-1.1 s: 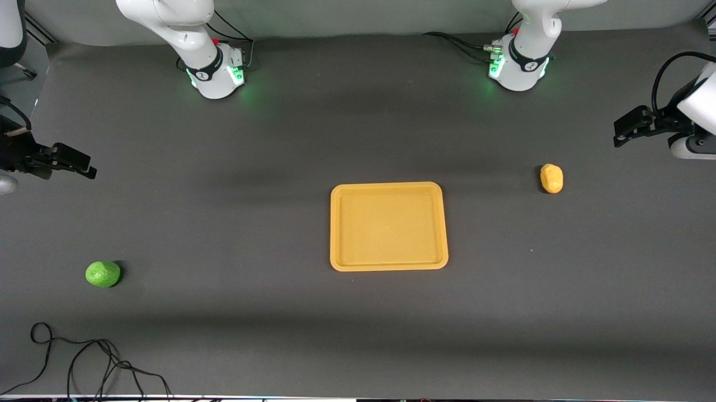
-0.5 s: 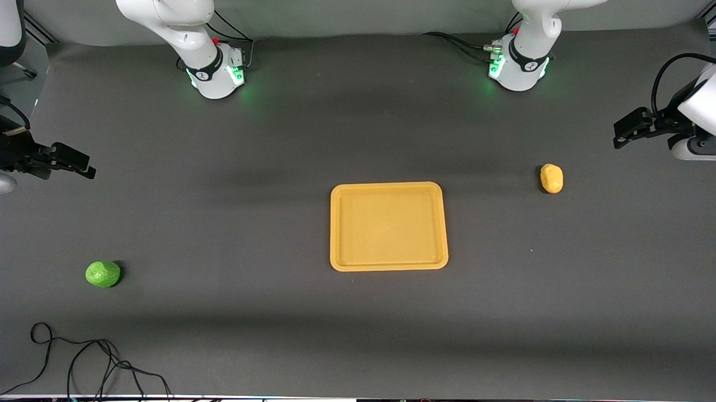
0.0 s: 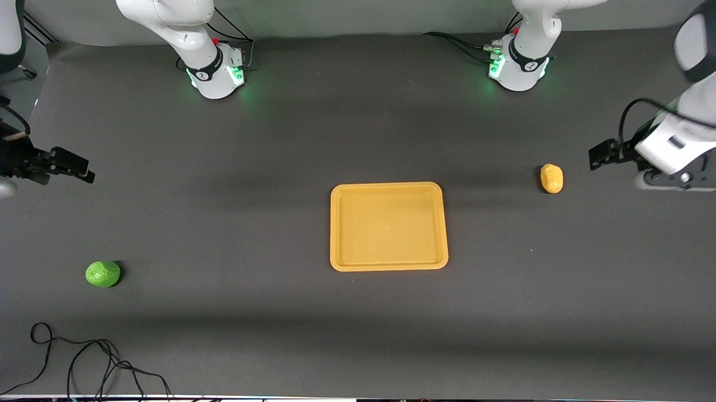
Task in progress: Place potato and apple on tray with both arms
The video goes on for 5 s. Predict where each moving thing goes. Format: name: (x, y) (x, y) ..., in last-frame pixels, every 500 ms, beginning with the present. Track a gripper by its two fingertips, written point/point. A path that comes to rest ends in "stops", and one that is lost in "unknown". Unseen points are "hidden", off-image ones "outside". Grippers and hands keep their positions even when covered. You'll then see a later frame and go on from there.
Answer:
yellow potato: (552, 179) (552, 179) (552, 179) (551, 184) (549, 192) (507, 203) (439, 216) (428, 220) stops
green apple: (103, 274) (103, 274) (103, 274) (103, 274) (103, 274) (103, 274) (94, 273) (76, 255) (57, 218) (52, 191) (134, 199)
robot's left gripper: (594, 166)/(638, 166) (562, 183)/(597, 183) (547, 189)/(578, 188) (541, 171)/(565, 171) (553, 176)/(569, 177) (511, 197)/(528, 196) (424, 207)/(440, 209) (424, 211)/(439, 212) (419, 211)/(436, 212) (419, 218)/(450, 219) (502, 198)/(541, 198)
robot's right gripper: (49, 181)/(91, 180) outside/(24, 208) outside/(10, 224) (24, 262)/(59, 257) (72, 274)/(101, 272) (86, 278)/(115, 276) (91, 278)/(111, 277) (39, 262)/(63, 257) outside/(14, 194) (34, 196)/(62, 191) (115, 208)/(142, 206)

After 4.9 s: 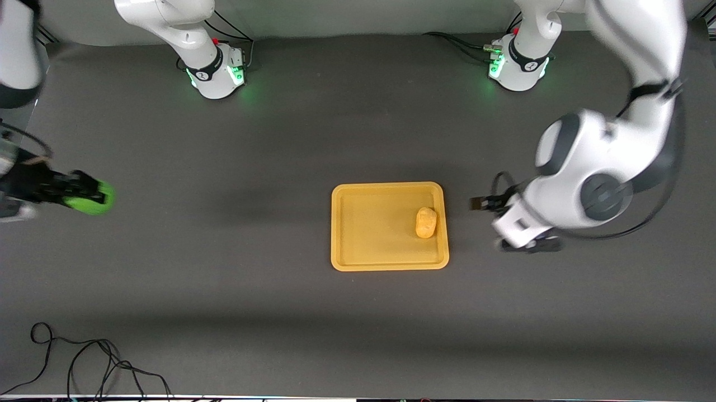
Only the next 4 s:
green apple: (89, 198) (240, 203) (314, 205) (384, 208) (381, 226) stops
robot's left gripper: (477, 205)/(513, 205) (557, 176)/(600, 181) (589, 166)/(634, 171) (600, 165)/(649, 170) (598, 163)/(647, 168) (598, 162)/(646, 167) (598, 162)/(647, 167) (598, 164)/(646, 169) (600, 169)/(648, 174)
robot's right gripper: (79, 204)/(106, 201) (226, 208)/(252, 208) (354, 189)/(380, 191) (369, 212)/(391, 215) (372, 228)/(392, 230) (367, 225)/(399, 229) (336, 177)/(375, 184) (184, 181)/(227, 187) (60, 178)/(103, 180)

